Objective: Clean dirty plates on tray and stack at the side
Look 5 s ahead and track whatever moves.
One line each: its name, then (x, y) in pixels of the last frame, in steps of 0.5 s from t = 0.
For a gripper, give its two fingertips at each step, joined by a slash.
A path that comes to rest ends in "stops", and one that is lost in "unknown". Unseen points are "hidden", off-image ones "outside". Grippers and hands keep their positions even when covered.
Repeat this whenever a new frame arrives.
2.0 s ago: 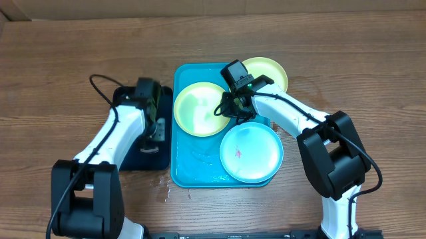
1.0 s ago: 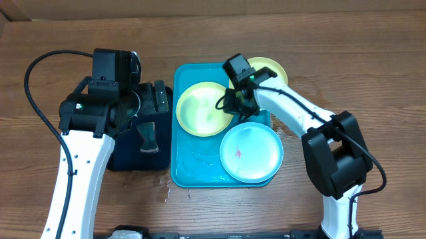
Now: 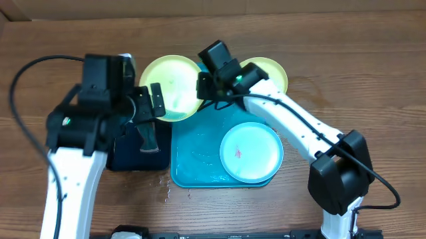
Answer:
clean yellow plate: (172, 88) (155, 75) (138, 63) (124, 52) (124, 49) (130, 53) (135, 57) (138, 66) (170, 66) (259, 55) (337, 72)
robot's left gripper: (120, 103)/(159, 95) (90, 104)/(134, 94) (96, 102)/(139, 92) (107, 99)/(147, 92) (115, 105)/(152, 100) (119, 109)/(155, 105) (124, 110)/(160, 107) (104, 90)/(145, 83) (80, 92)/(127, 81) (86, 89)/(132, 79) (87, 88)/(133, 78)
robot's right gripper: (204, 89)/(204, 89) (183, 93)/(183, 93) (174, 67)/(174, 67) (162, 49)/(162, 49) (161, 44)/(161, 44) (168, 52)/(168, 52) (175, 58)/(175, 58) (170, 60)/(170, 60) (198, 60)/(198, 60) (302, 61)/(302, 61) (377, 91)/(377, 91)

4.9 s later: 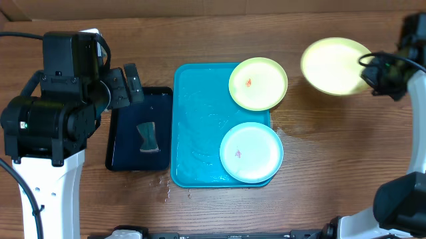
clean yellow plate: (337, 66) (335, 96) (313, 105) (307, 105) stops
light blue plate: (252, 152) (252, 152) (252, 152) (252, 152) (252, 152) (253, 152) (250, 148) (241, 139) (224, 142) stops
robot's right gripper: (369, 82)/(369, 82) (364, 113)/(364, 113) (337, 123)/(337, 123) (326, 129)/(331, 133) (316, 124)/(324, 129) (286, 152)/(294, 155) (282, 161)/(283, 162) (266, 149)/(266, 149) (250, 143)/(253, 143) (247, 147)/(255, 149) (253, 148)/(253, 148)

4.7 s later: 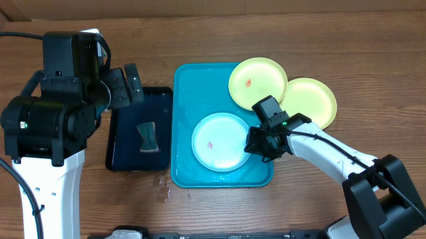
dark green sponge: (148, 137) (148, 137) (148, 137) (148, 137) (148, 137) (148, 137) (148, 137) (147, 136) (144, 125) (142, 128) (142, 128)
robot's left gripper: (87, 88)/(133, 78) (87, 88)/(133, 78) (94, 86)/(139, 76) (124, 126)/(155, 116) (137, 129)/(154, 122) (143, 135)/(159, 128) (139, 136)/(154, 129) (144, 139)/(154, 135) (145, 125)/(145, 125) (136, 124)/(146, 123) (136, 125)/(149, 123)

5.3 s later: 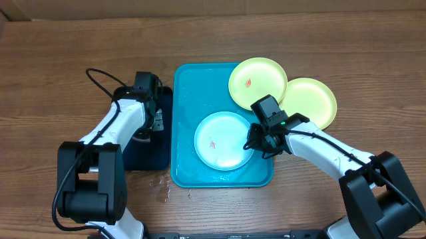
dark green sponge: (142, 128) (143, 128) (142, 116) (184, 118) (201, 126) (206, 133) (209, 135) (220, 134) (210, 127) (206, 126) (212, 123)
robot's left gripper: (140, 129)/(149, 128) (145, 129)/(145, 129) (141, 117)/(141, 117) (182, 116)/(183, 116) (208, 129)/(208, 129) (204, 131)/(204, 131) (206, 137)/(206, 137) (223, 136)/(223, 136) (211, 122)/(211, 122) (205, 121)/(205, 121) (207, 125)/(207, 125)

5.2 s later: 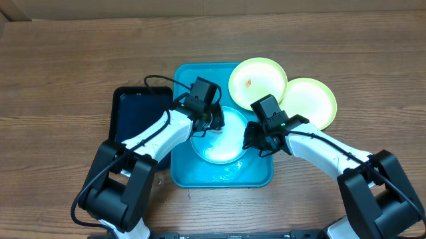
dark green sponge: (216, 120) (212, 127) (211, 128) (212, 124) (215, 120) (207, 131) (211, 135) (211, 126) (181, 131) (145, 138) (138, 141)
robot's left gripper: (217, 118)/(217, 118) (213, 129)/(213, 129) (206, 130)/(206, 130) (206, 129)/(206, 129) (215, 119)/(215, 119) (207, 130)/(207, 130) (210, 137)/(210, 137) (222, 127)/(222, 127) (142, 125)/(142, 125) (137, 138)/(137, 137) (128, 141)/(145, 136)

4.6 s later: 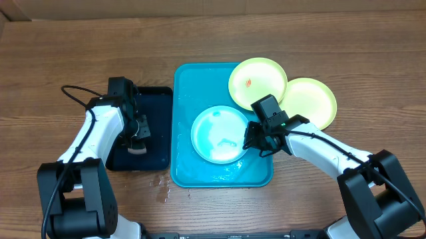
light blue plate: (221, 135) (221, 135) (220, 135) (217, 127) (195, 112) (162, 103) (145, 90) (137, 72) (130, 61) (130, 63) (138, 61)
robot's left gripper: (136, 140)/(138, 139) (128, 133)/(145, 128) (109, 116)/(142, 107) (105, 119)/(142, 109) (116, 118)/(151, 109) (120, 122)/(155, 113) (123, 125)/(158, 117) (104, 125)/(143, 116) (106, 122)/(144, 113) (112, 120)/(148, 110) (119, 121)/(153, 110)
robot's right gripper: (250, 141)/(250, 141) (247, 140)/(253, 142) (246, 139)/(251, 140) (249, 140)/(249, 140) (227, 116)/(227, 116) (191, 106)/(191, 106) (184, 90)/(184, 90) (176, 70)/(176, 70) (172, 56)/(172, 56) (172, 58)/(172, 58) (179, 63)/(179, 63)

